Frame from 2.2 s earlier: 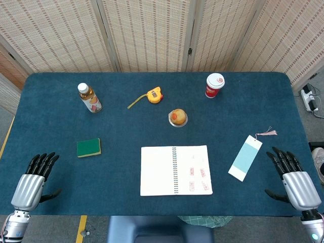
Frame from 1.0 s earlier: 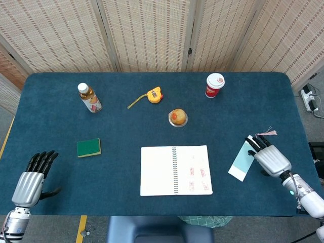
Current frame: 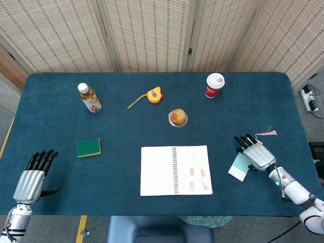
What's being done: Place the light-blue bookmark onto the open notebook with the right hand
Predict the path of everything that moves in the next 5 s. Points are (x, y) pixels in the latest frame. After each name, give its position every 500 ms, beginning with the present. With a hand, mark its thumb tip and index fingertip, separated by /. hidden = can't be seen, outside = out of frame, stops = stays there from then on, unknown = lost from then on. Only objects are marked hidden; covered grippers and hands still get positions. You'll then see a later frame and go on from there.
light-blue bookmark with pink tassel: (246, 158) (246, 158) (246, 158) (246, 157) (246, 157) (246, 157) (244, 156) (231, 156) (207, 158) (191, 162) (188, 168)
right robot hand: (249, 167)/(237, 150) (249, 166)/(238, 150) (250, 165)/(239, 151) (250, 164)/(240, 151) (250, 163)/(240, 151) (249, 161)/(240, 150) (247, 160)/(239, 149) (233, 158)/(225, 148) (207, 159)/(198, 152) (191, 164)/(181, 160) (187, 169)/(176, 165)

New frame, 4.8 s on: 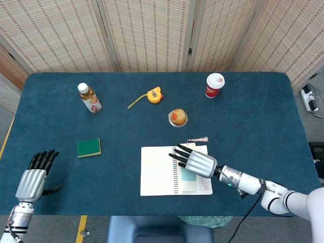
right robot hand: (188, 168)/(178, 164) (184, 171)/(174, 168) (184, 173)/(174, 169) (186, 175)/(175, 168) (191, 177)/(176, 166) (208, 169)/(188, 148) (204, 171)/(189, 156) (197, 171)/(184, 157) (196, 172)/(183, 159) (199, 174)/(186, 161) (200, 172)/(187, 158)

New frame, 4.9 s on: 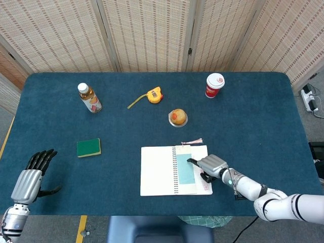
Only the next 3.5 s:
right robot hand: (200, 174)/(187, 160) (197, 163)/(185, 148) (192, 157)/(181, 142) (192, 159)/(181, 145) (193, 159)/(182, 145) (204, 161)/(194, 140) (250, 172)/(251, 135) (282, 185)/(293, 148)

